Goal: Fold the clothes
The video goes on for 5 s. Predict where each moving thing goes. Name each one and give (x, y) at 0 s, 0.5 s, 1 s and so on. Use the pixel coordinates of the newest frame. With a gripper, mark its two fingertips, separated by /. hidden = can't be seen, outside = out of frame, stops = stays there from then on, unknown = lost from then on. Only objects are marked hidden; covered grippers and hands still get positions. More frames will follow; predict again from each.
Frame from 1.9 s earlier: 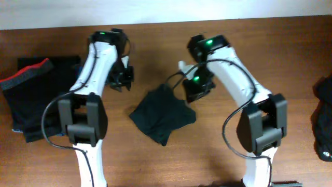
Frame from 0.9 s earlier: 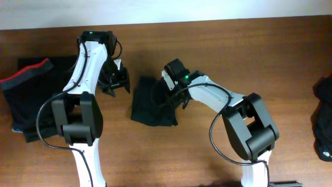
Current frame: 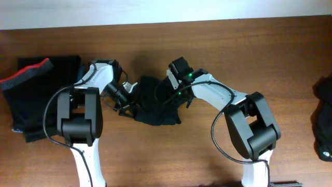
small dark folded garment: (157, 102) (157, 102) (143, 87) (117, 74) (83, 69) (63, 71) (44, 73) (40, 67) (38, 68) (36, 74) (33, 82)
robot's left gripper: (138, 118)/(149, 113) (145, 114)/(145, 114) (131, 96)/(131, 96) (110, 64)/(110, 64) (70, 65)/(71, 65) (53, 60)/(53, 60) (23, 66)/(23, 66) (18, 54)/(18, 54) (32, 63)/(32, 63) (24, 75)/(24, 75) (4, 88)/(14, 83)
robot's right gripper: (172, 101)/(182, 96) (173, 102)/(183, 97) (179, 68)/(194, 62) (203, 66)/(220, 61) (204, 67)/(221, 62) (204, 68)/(221, 63) stops

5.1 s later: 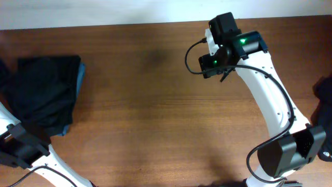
robot's left gripper: (5, 88)/(13, 83) (40, 64)/(42, 63) (94, 46)/(122, 50) (83, 51)/(115, 56) (73, 97)/(108, 102) (81, 116)/(112, 121) stops
robot's right gripper: (204, 70)/(222, 65) (199, 59)/(226, 51) (226, 46)/(252, 46) (239, 69)/(267, 73) (227, 106)/(255, 103) (226, 116)/(254, 115) (226, 117)/(254, 115) (244, 132)/(275, 131) (237, 109)/(265, 109) (236, 111)/(262, 112) (236, 111)/(262, 112)

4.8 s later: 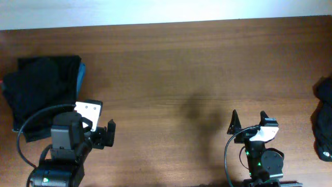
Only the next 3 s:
robot's left gripper: (81, 117)/(111, 121) (81, 117)/(111, 121) (85, 124)/(115, 128) (87, 114)/(117, 116) (90, 119)/(118, 121) stops

